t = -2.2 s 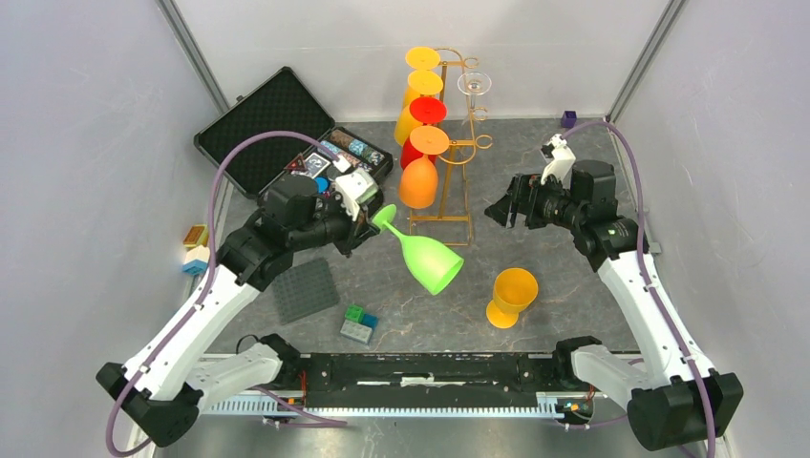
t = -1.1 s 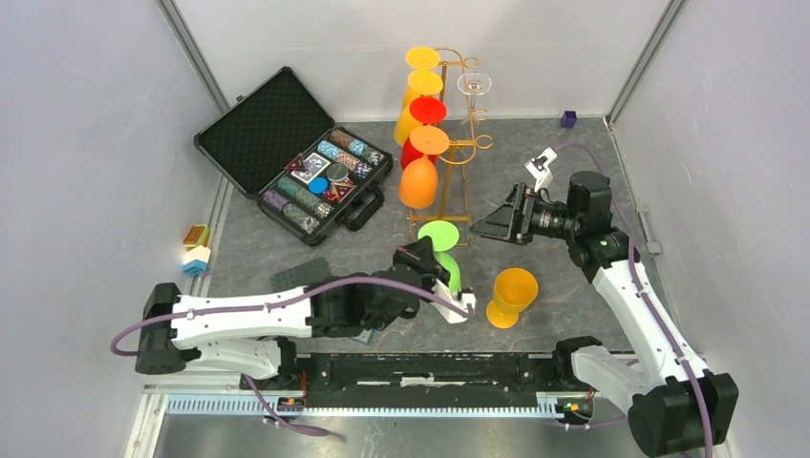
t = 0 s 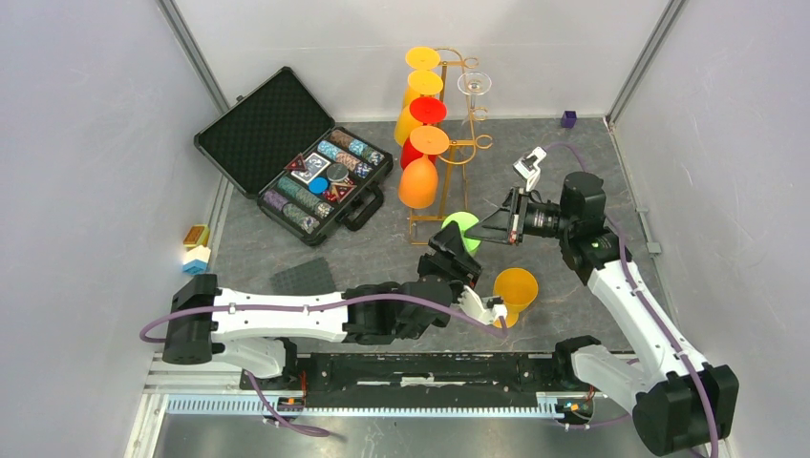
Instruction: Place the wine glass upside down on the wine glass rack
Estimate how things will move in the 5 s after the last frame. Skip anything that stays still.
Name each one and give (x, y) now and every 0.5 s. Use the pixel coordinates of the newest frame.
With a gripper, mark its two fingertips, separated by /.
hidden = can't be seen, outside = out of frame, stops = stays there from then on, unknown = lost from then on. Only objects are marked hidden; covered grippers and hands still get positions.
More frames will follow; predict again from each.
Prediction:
green wine glass: (461, 240) (468, 240) (473, 240) (475, 234) (495, 216) (517, 185) (520, 159) (517, 131) (503, 125) (495, 125) (491, 124)
robot's left gripper: (455, 223)/(450, 243) (454, 225)/(455, 260) (451, 214)/(469, 255) (415, 198)/(440, 208) (366, 192)/(390, 189) (341, 198)/(369, 191) (336, 200)/(365, 192) (335, 203)/(365, 195) stops
robot's right gripper: (466, 233)/(466, 233) (467, 240)/(467, 240) (470, 237)/(470, 237) (473, 234)/(473, 234) (490, 216)/(490, 216) (510, 184)/(510, 184) (510, 153)/(510, 153) (509, 121)/(509, 121) (503, 116)/(503, 116) (498, 112)/(498, 112) (491, 108)/(491, 108)

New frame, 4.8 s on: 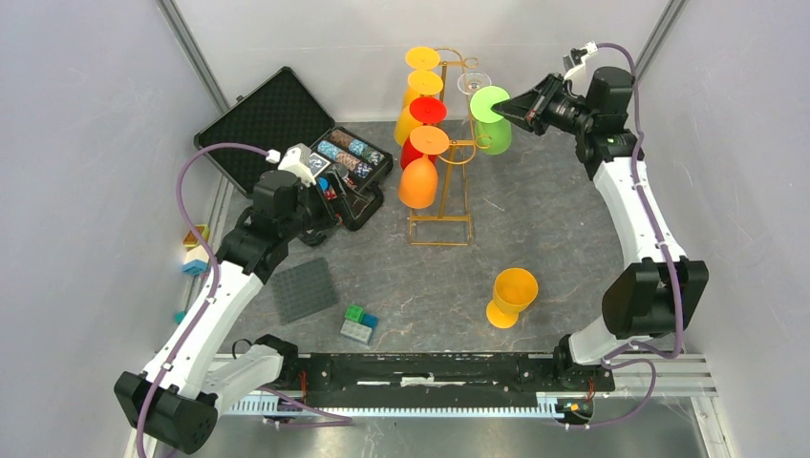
green wine glass: (491, 121) (491, 130) (490, 138) (486, 142) (484, 141) (493, 147) (503, 170) (511, 182) stops
robot's right gripper: (494, 108)/(494, 108) (487, 110)/(487, 110) (481, 111)/(483, 116) (477, 99)/(490, 115) (477, 111)/(496, 127) (481, 121)/(503, 135) (516, 113)/(550, 117) (543, 115)/(580, 118) (546, 139)/(581, 150) (519, 144)/(535, 152) (523, 144)/(536, 159)

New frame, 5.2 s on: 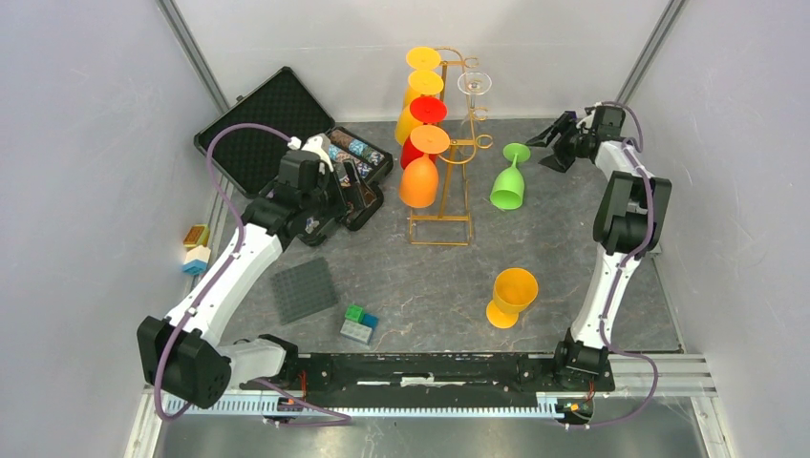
green wine glass: (509, 181) (504, 179) (490, 176) (486, 175) (486, 175) (487, 175) (499, 180) (515, 184) (547, 172) (561, 172) (569, 176)
robot's left gripper: (342, 204)/(372, 195) (343, 204)/(373, 194) (343, 203)/(373, 194) (341, 202)/(371, 193) (341, 202)/(371, 192) (341, 202)/(371, 192) (341, 201)/(371, 191) (340, 200)/(370, 190) (340, 188)/(371, 177) (361, 142)/(387, 130) (441, 137)/(469, 132)
robot's right gripper: (527, 144)/(539, 161) (521, 139)/(525, 157) (513, 141)/(513, 158) (497, 140)/(495, 157) (500, 129)/(495, 152) (496, 138)/(498, 158) (486, 147)/(493, 162) (487, 163)/(494, 171) (507, 155)/(517, 162) (529, 120)/(541, 120) (532, 129)/(544, 120)

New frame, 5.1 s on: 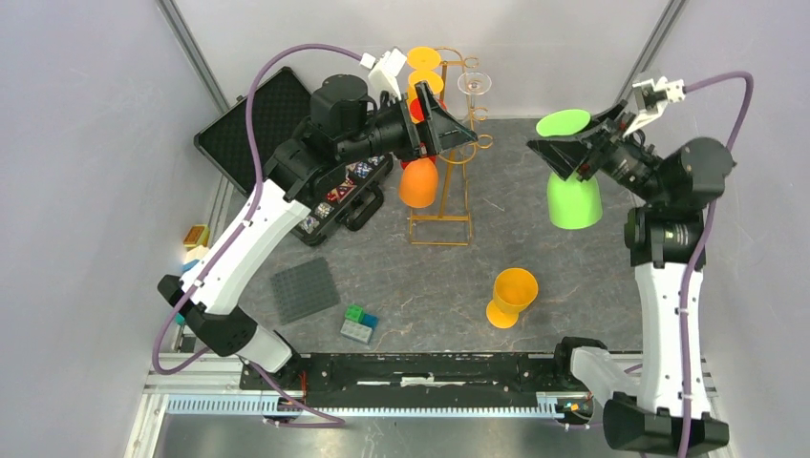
green wine glass: (571, 177) (552, 205) (530, 197) (494, 228) (485, 265) (491, 274) (495, 278) (488, 275) (478, 267) (477, 267) (483, 280)
amber goblet: (511, 297) (511, 297) (511, 297) (505, 292) (502, 298) (504, 312) (505, 318) stops
robot's left gripper: (449, 143)/(475, 135) (463, 151)/(483, 135) (477, 160)/(490, 143) (497, 171)/(505, 158) (487, 180)/(499, 171) (422, 226)/(437, 225) (420, 274)/(438, 267) (436, 290)/(455, 288) (443, 289)/(464, 283) (437, 297)/(456, 291) (448, 296)/(453, 293)
robot's right gripper: (532, 138)/(543, 126) (516, 175)/(520, 161) (510, 180)/(511, 163) (503, 180)/(502, 175) (498, 175)/(497, 171) (502, 186)/(514, 179) (501, 259)/(517, 252) stops

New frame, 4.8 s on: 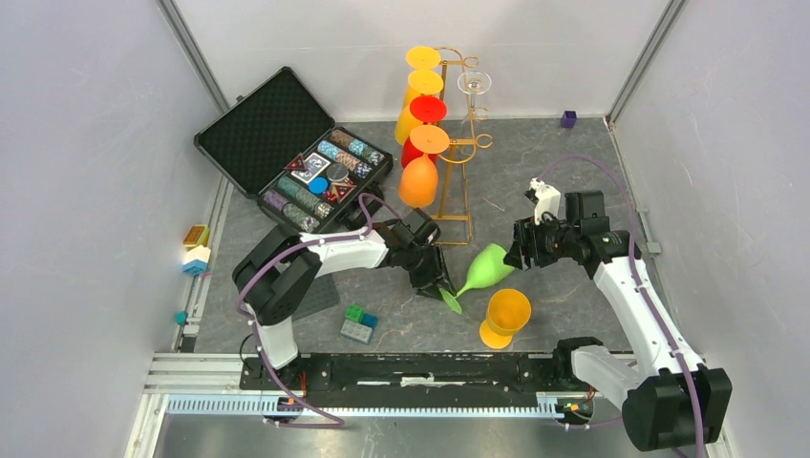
green wine glass: (481, 273) (486, 289) (482, 266) (451, 247) (432, 249) (427, 248) (428, 240) (435, 246) (443, 240) (438, 246) (421, 266)
gold wire glass rack: (451, 152) (451, 152) (452, 152) (471, 143) (524, 166) (564, 171) stops
orange wine glass: (421, 171) (421, 170) (419, 163) (449, 167) (547, 186) (674, 198) (663, 233) stops
red wine glass: (421, 137) (421, 136) (418, 135) (451, 132) (550, 166) (611, 181) (625, 171) (625, 171) (625, 171) (625, 174) (621, 180)
yellow wine glass: (415, 111) (415, 111) (417, 111) (453, 106) (550, 140) (607, 149) stops
yellow wine glass: (420, 85) (420, 85) (421, 85) (449, 80) (537, 115) (593, 128) stops
clear wine glass: (472, 104) (472, 104) (473, 104) (507, 108) hidden hidden hidden hidden hidden hidden hidden
robot's left gripper: (445, 298)/(454, 294) (446, 293)/(446, 293) (443, 262)/(443, 262) (408, 225)/(408, 225) (387, 217)/(387, 217) (382, 219)/(382, 219) (390, 202)/(390, 202) (409, 201)/(409, 201) (420, 194)/(420, 194) (421, 202)/(421, 202) (399, 206)/(428, 226)
robot's right gripper: (504, 260)/(522, 253) (504, 253)/(523, 246) (507, 224)/(529, 217) (519, 188)/(548, 179) (508, 187)/(533, 180) (499, 175)/(525, 170) (495, 176)/(521, 170) (491, 185)/(517, 179) (496, 182)/(522, 179) (511, 183)/(540, 181) (528, 186)/(560, 186)

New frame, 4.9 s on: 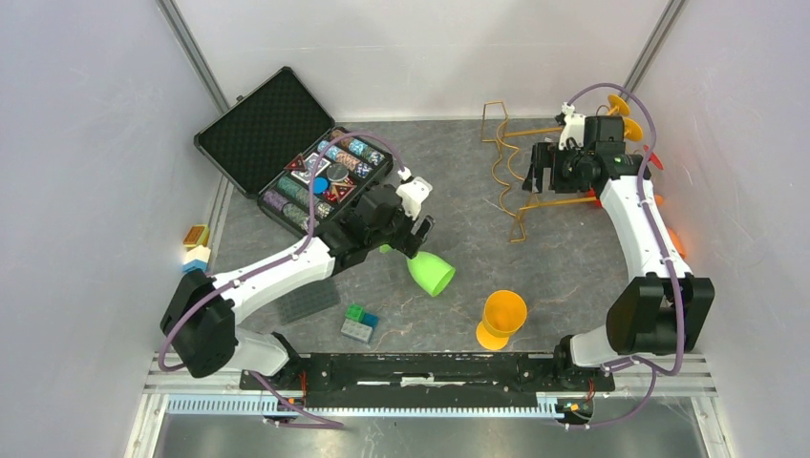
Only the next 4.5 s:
green wine glass: (424, 268) (413, 259) (416, 255) (420, 251) (418, 252) stops
gold wire glass rack: (563, 171) (563, 170) (563, 170) (562, 170) (550, 171) (538, 172) (528, 174) (520, 176) (513, 177) (513, 177)
red wine glass: (623, 180) (616, 181) (616, 181) (611, 182) (598, 191) (584, 200) (571, 208) (561, 212) (552, 216) (552, 216)
yellow wine glass: (604, 146) (600, 150) (600, 151) (597, 156) (590, 164) (582, 172) (574, 178) (565, 182) (557, 185) (557, 185)
yellow wine glass: (592, 125) (591, 125) (591, 126) (589, 128) (582, 136) (574, 145) (567, 152) (560, 154) (554, 157) (554, 157)
robot's left gripper: (400, 216)/(425, 236) (461, 144)/(493, 153) (503, 174)/(521, 169) (514, 168)/(515, 168) (504, 164)/(505, 164) (483, 161)/(483, 161) (461, 162)/(461, 162) (447, 163)/(447, 163) stops
robot's right gripper: (524, 186)/(556, 185) (546, 181)/(580, 183) (556, 184)/(592, 186) (565, 185)/(602, 188) (585, 165)/(624, 168) (609, 170)/(647, 175) (609, 174)/(642, 180) (595, 199)/(618, 207) (585, 193)/(610, 202) (579, 191)/(595, 197)

